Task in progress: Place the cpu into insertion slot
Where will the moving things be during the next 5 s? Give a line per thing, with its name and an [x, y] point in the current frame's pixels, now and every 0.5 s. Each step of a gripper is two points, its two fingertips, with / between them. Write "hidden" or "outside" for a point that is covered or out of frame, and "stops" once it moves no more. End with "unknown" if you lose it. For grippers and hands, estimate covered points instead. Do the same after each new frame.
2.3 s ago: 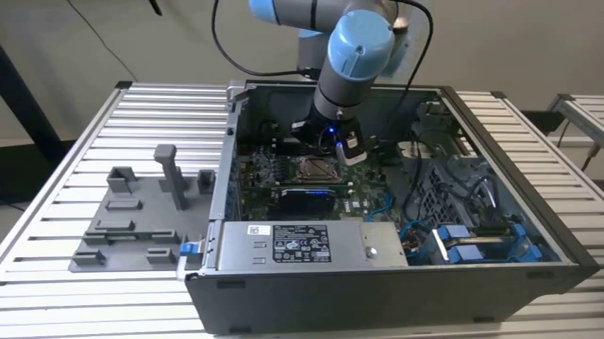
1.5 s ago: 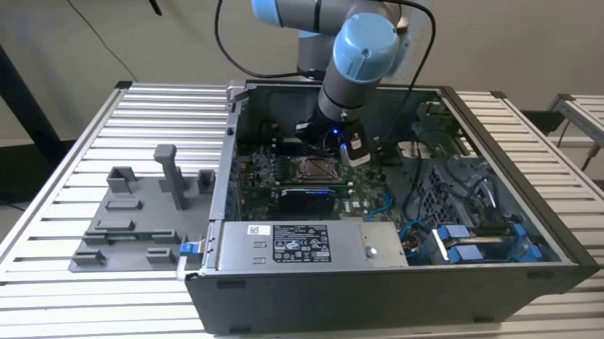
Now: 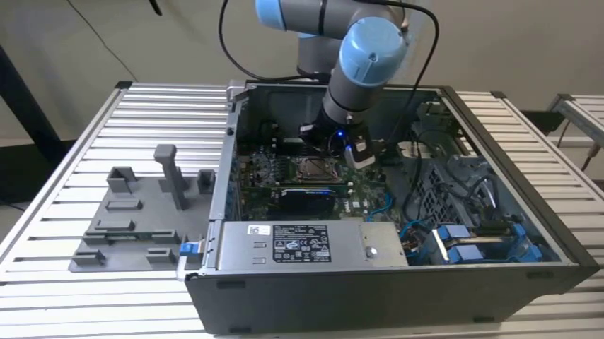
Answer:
gripper: [323, 157]/[323, 157] [324, 157]/[323, 157] [324, 154]/[323, 154] [324, 149]/[324, 149] [325, 144]/[324, 144] [325, 141]/[325, 141] [325, 144]/[325, 144] [324, 150]/[324, 150] [324, 153]/[324, 153] [324, 151]/[324, 151] [325, 144]/[325, 144]

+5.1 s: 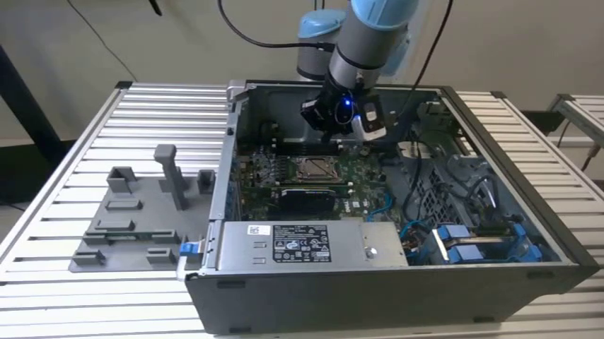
gripper: [325, 143]/[325, 143] [322, 143]/[322, 143] [318, 145]/[318, 145] [315, 149]/[315, 149] [314, 153]/[313, 153] [314, 153]/[314, 153] [314, 155]/[314, 155] [312, 156]/[312, 156] [310, 158]/[310, 158] stops

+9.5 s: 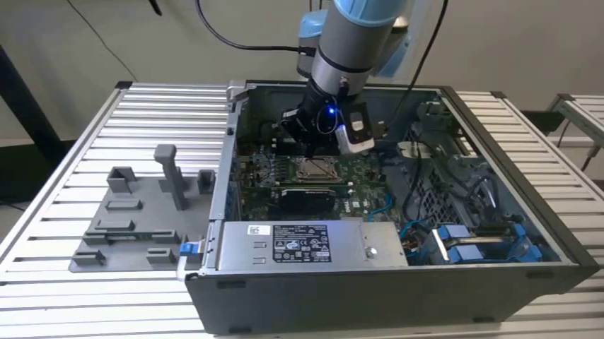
gripper: [310, 157]/[310, 157] [310, 157]/[310, 157] [309, 158]/[309, 158] [308, 159]/[307, 159] [305, 161]/[305, 161] [302, 164]/[302, 163] [301, 165]/[300, 165] [299, 167]/[299, 167] [296, 169]/[296, 169] stops

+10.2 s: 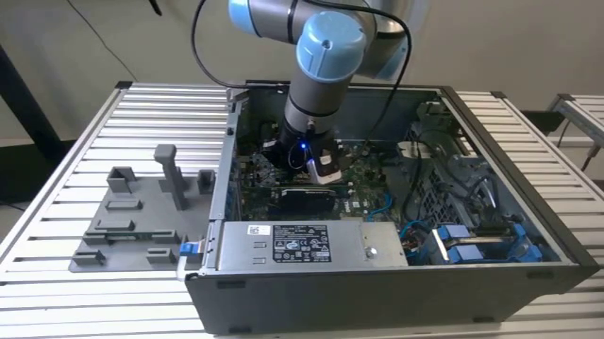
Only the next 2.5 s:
gripper: [290, 181]/[290, 181] [290, 176]/[290, 176] [291, 165]/[291, 165] [291, 156]/[291, 156] stops

